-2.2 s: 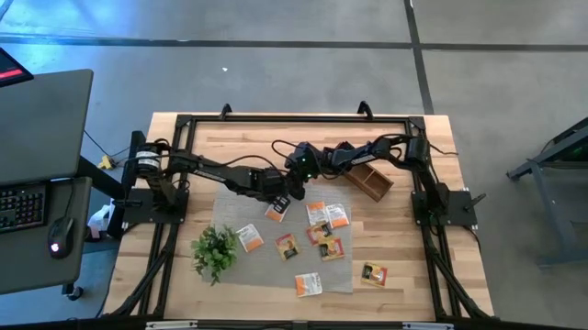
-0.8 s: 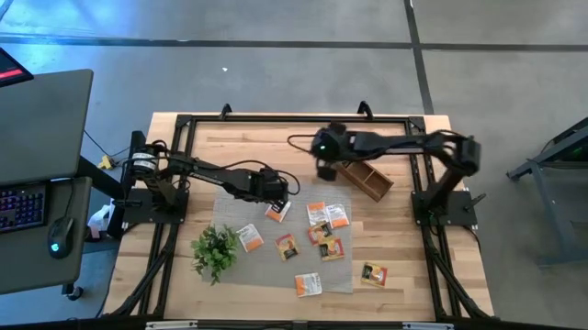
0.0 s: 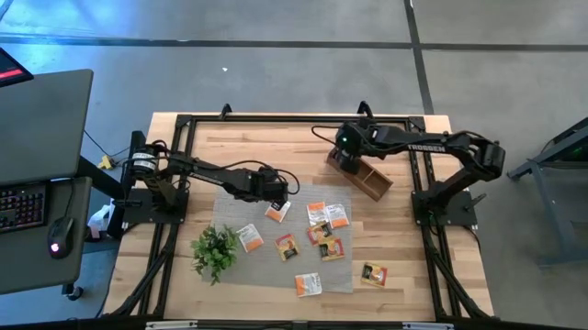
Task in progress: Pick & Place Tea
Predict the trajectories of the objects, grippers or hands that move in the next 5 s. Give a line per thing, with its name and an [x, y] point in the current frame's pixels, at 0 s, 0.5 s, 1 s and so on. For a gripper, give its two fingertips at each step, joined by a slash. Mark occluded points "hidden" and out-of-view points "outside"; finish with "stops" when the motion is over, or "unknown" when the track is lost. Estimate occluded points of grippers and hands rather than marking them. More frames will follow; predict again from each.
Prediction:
white and orange tea packet: [337, 215] [337, 215] [337, 215] [337, 215] [337, 215] [337, 215] [336, 214] hidden [353, 160] [356, 164] [356, 166]
robot's right gripper: [349, 145]/[349, 145] [343, 155]/[343, 154] [342, 150]/[344, 142] [335, 189]/[334, 181] [339, 213]/[338, 204] [339, 209]/[339, 202] [336, 197]/[336, 196] [361, 159]/[361, 159] [360, 153]/[360, 153] [366, 163]/[366, 163] [363, 166]/[365, 163]

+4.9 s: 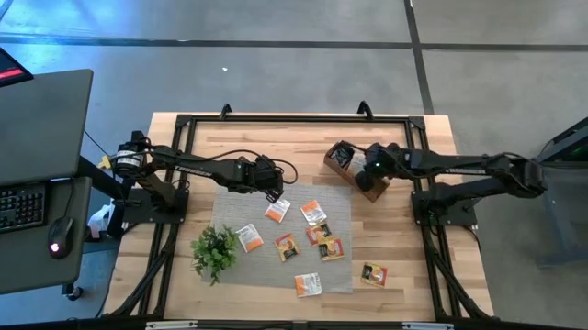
white and orange tea packet: [277, 210] [277, 210] [277, 210] [277, 210] [277, 210] [282, 207] hidden hidden hidden hidden [355, 159]
robot's left gripper: [267, 177]/[267, 177] [267, 177]/[267, 177] [278, 181]/[278, 181] [277, 189]/[281, 195] [275, 195]/[279, 202] [277, 198]/[278, 198] [300, 184]/[300, 184] [304, 183]/[304, 183] [304, 180]/[305, 183] stops
robot's right gripper: [363, 167]/[366, 165] [344, 176]/[345, 174] [323, 202]/[322, 198] [309, 200]/[309, 193] [310, 199]/[310, 192] [310, 190]/[310, 184] [306, 189]/[307, 183] [306, 190]/[306, 186] [309, 188]/[309, 188] [339, 160]/[340, 160] [357, 167]/[357, 167]

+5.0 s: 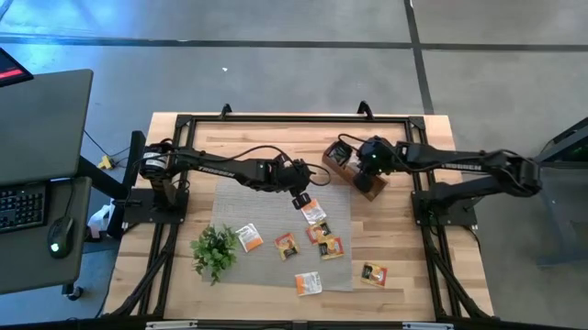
white and orange tea packet: [249, 237] [249, 237] [249, 237] [249, 237] [249, 237] [250, 236] [257, 231] [277, 225] hidden hidden hidden
white and orange tea packet: [313, 212] [313, 212] [313, 212] [313, 212] [313, 212] [313, 212] [317, 214] [328, 217] stops
yellow and red tea packet: [287, 246] [287, 246] [287, 246] [287, 246] [287, 246] [287, 246] [290, 247] [299, 248] stops
yellow and red tea packet: [319, 232] [319, 232] [319, 232] [319, 232] [319, 232] [319, 232] [322, 234] [332, 238] stops
yellow and red tea packet: [331, 247] [331, 247] [331, 247] [331, 247] [331, 247] [331, 248] [334, 251] [343, 257] stops
small green potted plant: [215, 251] [215, 251] [215, 251] [215, 251] [215, 251] [215, 251] [218, 249] [229, 244] stops
grey placemat: [280, 235] [280, 235] [280, 235] [280, 235] [280, 235] [280, 235] [284, 236] [294, 237] stops
robot's left gripper: [302, 177]/[305, 182] [303, 177]/[306, 182] [299, 177]/[302, 183] [276, 186]/[278, 192] [250, 217]/[252, 223] [250, 223]/[252, 229] [254, 224]/[254, 224] [278, 214]/[278, 214] [306, 187]/[306, 187] [307, 179]/[307, 179] [310, 179]/[310, 179]
robot's right gripper: [357, 167]/[357, 167] [358, 168]/[359, 165] [348, 165]/[351, 159] [324, 188]/[324, 181] [313, 188]/[313, 181] [313, 188]/[313, 181] [313, 188]/[313, 181] [313, 188]/[313, 181] [311, 187]/[312, 181] stops

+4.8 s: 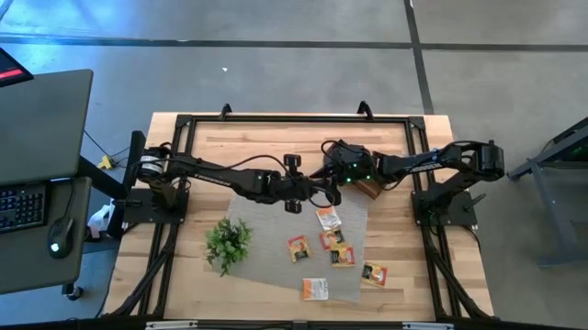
white and orange tea packet: hidden hidden [321, 179] [332, 173] [344, 166] [354, 161] [354, 162] [356, 163] [358, 165] hidden hidden
robot's left gripper: [307, 178]/[307, 178] [310, 179]/[310, 179] [310, 176]/[311, 182] [304, 171]/[305, 179] [297, 160]/[300, 168] [295, 160]/[298, 167] [295, 160]/[298, 167] [295, 160]/[298, 167] [294, 160]/[297, 167] [294, 160]/[297, 168] [293, 166]/[296, 173]
robot's right gripper: [309, 184]/[309, 178] [310, 181]/[310, 181] [318, 173]/[318, 173] [357, 155]/[357, 155] [359, 156]/[360, 156] [355, 153]/[357, 151] [353, 158]/[353, 158] [359, 167]/[359, 167] [358, 173]/[359, 173] [353, 180]/[353, 180] [338, 189]/[338, 188]

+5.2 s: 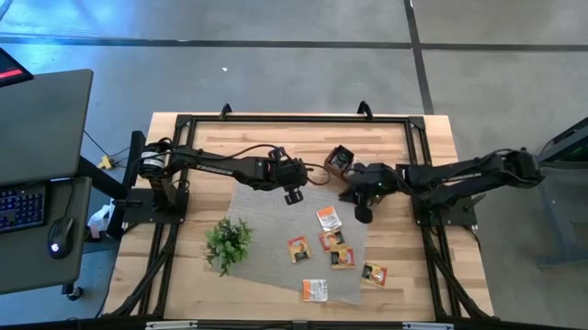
white and orange tea packet: [328, 218] [328, 218] [327, 218] [325, 221] [321, 221] [321, 221] [318, 222] [314, 221] [313, 215] [312, 209] [311, 209]
white and orange tea packet: [314, 290] [314, 290] [313, 291] [311, 292] [311, 291] [311, 291] [302, 289] [292, 285] [297, 280] [302, 274] [302, 274]
yellow and red tea packet: [299, 249] [299, 249] [298, 249] [296, 251] [294, 250] [294, 250] [289, 248] [282, 243] [284, 239] stops
yellow and red tea packet: [332, 239] [332, 239] [331, 240] [328, 241] [328, 241] [328, 241] [323, 243] [316, 243] [318, 236] [319, 230] [318, 229]
yellow and red tea packet: [343, 258] [343, 258] [342, 258] [339, 260] [338, 259] [338, 259] [332, 261] [323, 261] [325, 254] [328, 246] [327, 245]
small green potted plant: [229, 244] [229, 244] [228, 244] [225, 244] [224, 244] [224, 244] [219, 238] [212, 230] [213, 233] stops
grey placemat: [294, 237] [294, 237] [293, 237] [291, 239] [290, 238] [290, 238] [286, 236] [280, 232] [280, 228] stops
robot's left gripper: [295, 169]/[298, 176] [296, 175]/[299, 182] [289, 176]/[292, 183] [289, 176]/[292, 183] [290, 176]/[293, 183] [301, 184]/[303, 191] [304, 208]/[305, 215] [307, 208]/[308, 214] [302, 200]/[305, 206] [293, 193]/[297, 198] [292, 195]/[296, 201]
robot's right gripper: [338, 200]/[338, 197] [340, 219]/[341, 214] [335, 227]/[338, 223] [336, 225]/[337, 223] [331, 220]/[331, 220] [336, 224]/[337, 222] [332, 229]/[335, 225] [326, 225]/[328, 222] [329, 220]/[330, 217] [328, 209]/[329, 206] [322, 213]/[324, 212]

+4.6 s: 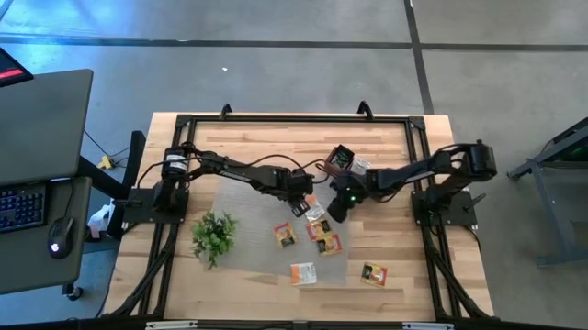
robot's left gripper: [294, 194]/[298, 199] [291, 196]/[295, 202] [290, 200]/[294, 206] [295, 201]/[299, 207] [302, 202]/[306, 208] [306, 202]/[310, 208] [309, 203]/[313, 209] [309, 202]/[313, 208] [307, 197]/[312, 202] [308, 194]/[313, 199] [302, 210]/[307, 214]
robot's right gripper: [328, 211]/[329, 208] [322, 213]/[324, 211] [327, 211]/[329, 209] [322, 208]/[324, 206] [324, 208]/[326, 207] [324, 211]/[326, 209] [328, 216]/[330, 214] [328, 211]/[330, 210] [324, 208]/[324, 204] [320, 204]/[320, 200] [317, 203]/[317, 199]

